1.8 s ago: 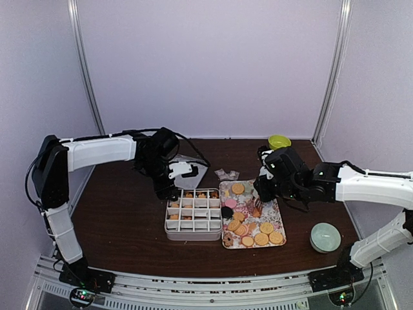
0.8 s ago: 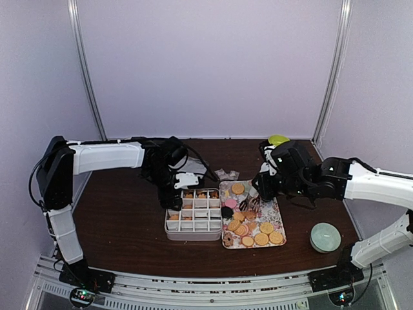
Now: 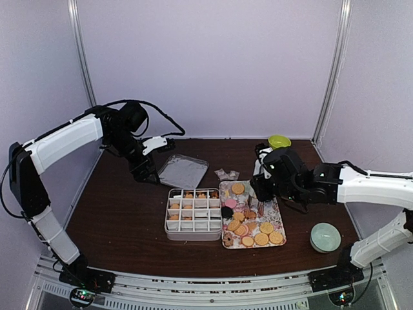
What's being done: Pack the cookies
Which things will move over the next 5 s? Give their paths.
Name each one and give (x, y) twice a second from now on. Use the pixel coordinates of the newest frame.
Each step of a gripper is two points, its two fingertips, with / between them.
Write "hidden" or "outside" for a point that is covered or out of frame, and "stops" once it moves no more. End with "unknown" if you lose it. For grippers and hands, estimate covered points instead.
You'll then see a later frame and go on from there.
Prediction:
white-handled metal tongs: (257, 186) (254, 191) (256, 191) (258, 189) (259, 183) (228, 183) (204, 186) (210, 183) (223, 177) (244, 181) (244, 186)
small golden swirl cookie: (250, 214) (252, 215) (252, 215) (252, 215) (253, 208) (225, 209) (204, 212) (201, 216) stops
robot's left gripper: (154, 166)/(159, 183) (140, 163)/(147, 179) (127, 162)/(135, 179) (111, 166)/(122, 185) (105, 171)/(117, 189) (104, 175)/(116, 191) (101, 180)/(114, 196) stops
robot's right gripper: (251, 183)/(262, 179) (249, 186)/(259, 182) (258, 189)/(268, 185) (254, 187)/(263, 185) (255, 177)/(264, 174) (228, 178)/(238, 173) (197, 181)/(206, 176) (195, 182)/(207, 176) (207, 179)/(217, 173) (246, 178)/(255, 174) (239, 183)/(248, 180)

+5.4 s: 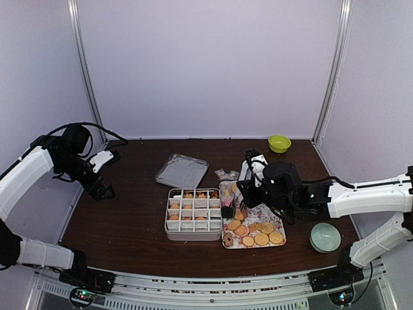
white-handled metal tongs: (241, 189) (246, 191) (245, 189) (246, 189) (257, 194) (253, 192) (245, 185) (222, 185) (215, 189) (217, 188) (229, 195)
golden flower cookie: (239, 215) (242, 215) (242, 215) (242, 215) (250, 213) (249, 210) (240, 205) (219, 207) (216, 215) stops
black sandwich cookie: (226, 212) (227, 214) (227, 214) (228, 214) (236, 215) (236, 218) stops
robot's right gripper: (238, 184)/(247, 180) (242, 187)/(252, 183) (241, 186)/(251, 182) (240, 186)/(250, 183) (253, 190)/(263, 187) (249, 188)/(257, 185) (248, 184)/(255, 181) (218, 181)/(225, 177) (210, 187)/(218, 182) (212, 185)/(220, 180) (244, 173)/(252, 169)

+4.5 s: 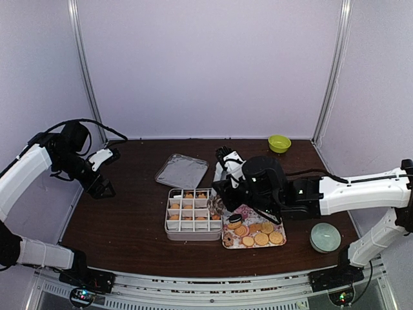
white-handled metal tongs: (218, 188) (230, 196) (241, 204) (244, 206) (242, 206) (240, 206) (238, 207) (241, 197) (221, 186) (232, 201) (233, 204)
robot's right gripper: (213, 184)/(221, 179) (246, 175)/(254, 171) (240, 201)/(249, 196) (242, 204)/(254, 198) (238, 207)/(248, 201) (236, 202)/(245, 197) (234, 204)/(242, 198) (236, 195)/(244, 190) (218, 180)/(224, 175) (227, 197)/(235, 191) (234, 202)/(245, 195)

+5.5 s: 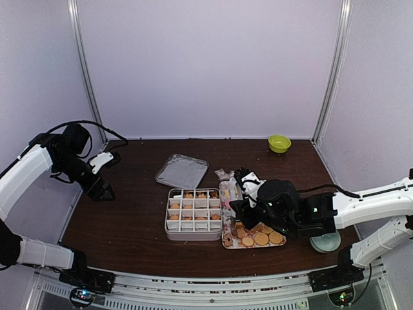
white-handled metal tongs: (234, 207) (235, 203) (223, 201) (192, 201) (189, 196) (210, 190) (226, 186) (238, 181) (238, 184) (232, 189) (229, 192)
round golden biscuit: (239, 224) (238, 224) (237, 223) hidden (220, 212) (223, 212) (224, 212) (224, 212) (224, 212) (224, 215) (226, 219)
robot's right gripper: (231, 204)/(240, 198) (230, 203)/(239, 197) (227, 190)/(236, 185) (180, 186)/(187, 180) (187, 187)/(195, 181) (213, 170)/(228, 164) (224, 173)/(233, 169) (242, 159)/(250, 157) (235, 168)/(242, 166) (229, 173)/(236, 171) (224, 177)/(233, 173)

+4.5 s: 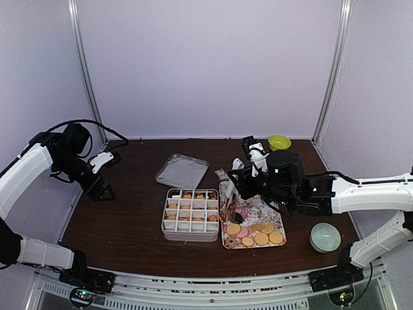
white-handled metal tongs: (232, 189) (229, 192) (227, 191) (226, 192) (225, 193) (224, 194) (228, 186) (232, 182) (239, 180) (238, 184) (235, 183)
round golden biscuit: (224, 216) (226, 220) (225, 220) (225, 220) (225, 220) (225, 220) (227, 212) (230, 211) (230, 211) (231, 210) (229, 207)
robot's right gripper: (228, 174)/(235, 171) (223, 177)/(233, 174) (221, 175)/(229, 171) (217, 172)/(225, 169) (217, 177)/(226, 173) (217, 178)/(225, 175) (220, 172)/(228, 169) (227, 165)/(235, 162) (236, 160)/(244, 159) (237, 167)/(245, 166) (239, 166)/(246, 165)

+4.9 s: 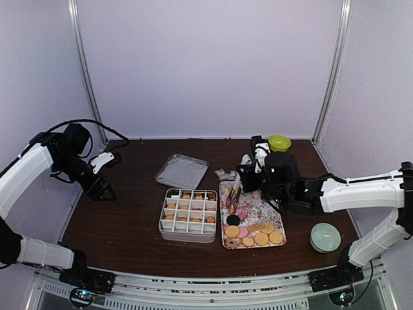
white-handled metal tongs: (238, 185) (213, 174) (161, 202) (160, 202) (165, 196) (179, 188) (213, 179) (235, 174) (232, 175) (231, 175) (235, 176)
round golden biscuit: (232, 208) (207, 202) (169, 227) stops
robot's left gripper: (107, 187)/(115, 198) (106, 189)/(114, 201) (102, 193)/(111, 207) stops
robot's right gripper: (239, 167)/(245, 166) (209, 156)/(216, 153) (151, 188)/(158, 182) (151, 186)/(157, 180) (150, 187)/(158, 181) (182, 157)/(190, 152) (237, 152)/(245, 150) (231, 159)/(240, 157) (228, 160)/(238, 158) (227, 160)/(235, 158) (231, 162)/(239, 159)

